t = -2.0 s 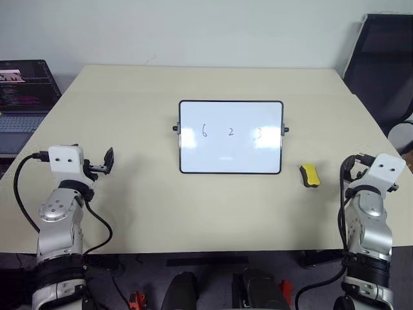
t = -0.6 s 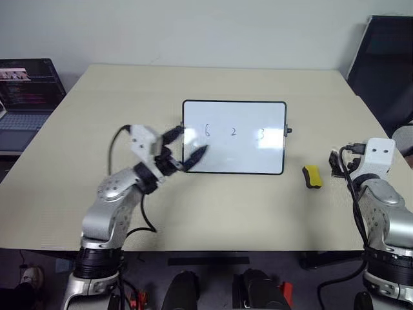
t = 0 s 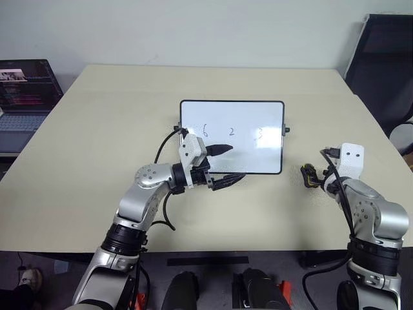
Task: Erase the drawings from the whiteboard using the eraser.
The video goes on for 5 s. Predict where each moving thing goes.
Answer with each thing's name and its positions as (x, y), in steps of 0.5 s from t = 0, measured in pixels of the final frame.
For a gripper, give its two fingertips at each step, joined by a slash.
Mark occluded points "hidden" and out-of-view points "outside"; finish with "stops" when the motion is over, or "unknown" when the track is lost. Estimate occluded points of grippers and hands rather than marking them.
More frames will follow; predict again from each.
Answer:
yellow and black eraser: (310, 176) (310, 176) (313, 175) (295, 156) (276, 136) (260, 125) (264, 133) (269, 140) (259, 137) (243, 131) (241, 134)
left gripper: (233, 147)/(246, 174) (227, 149)/(240, 175) (223, 147)/(236, 174) (219, 143)/(233, 168) (214, 139)/(230, 162) (210, 136)/(228, 157) (206, 137)/(225, 157) (202, 137)/(221, 156) (195, 135)/(217, 154) (194, 132)/(216, 151) (191, 132)/(213, 151)
right gripper: (305, 167)/(336, 167) (300, 170)/(328, 169) (305, 169)/(321, 169) (287, 151)/(303, 150) (268, 133)/(284, 131) (252, 122)/(268, 120) (255, 129)/(272, 127) (258, 137)/(275, 135) (248, 134)/(265, 132) (233, 131)/(248, 126) (232, 135)/(247, 129)

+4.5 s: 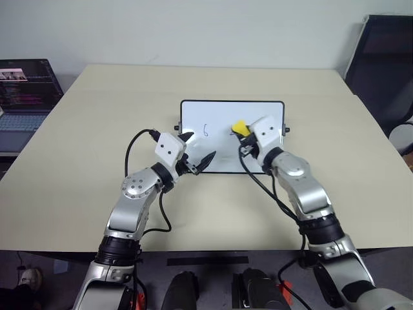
yellow and black eraser: (243, 131) (241, 134) (239, 136) (240, 160) (255, 158) (237, 143) (222, 138) (219, 143) (217, 147) (211, 136) (214, 134)
left gripper: (194, 132)/(216, 151) (191, 132)/(213, 151) (188, 132)/(210, 150) (183, 128)/(205, 146) (170, 142)/(196, 156) (171, 139)/(196, 154) (169, 137)/(194, 151) (166, 138)/(191, 152) (163, 138)/(188, 152) (163, 135)/(189, 149) (165, 135)/(191, 149)
right gripper: (233, 131)/(248, 126) (232, 135)/(247, 129) (232, 138)/(245, 131) (234, 162)/(246, 155) (244, 157)/(260, 152) (227, 144)/(242, 138) (215, 140)/(227, 132) (213, 146)/(224, 137) (212, 150)/(223, 141) (206, 140)/(217, 130) (207, 138)/(219, 129)

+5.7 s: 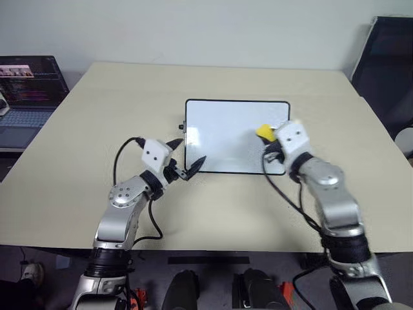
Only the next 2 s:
yellow and black eraser: (267, 135) (309, 157) (321, 179) (317, 185) (316, 185)
left gripper: (183, 139)/(206, 156) (231, 155)/(243, 181) (255, 168)/(261, 199) stops
right gripper: (258, 136)/(274, 129) (300, 156)/(317, 153) (312, 174)/(329, 173) (305, 180)/(328, 180) (303, 182)/(330, 181)

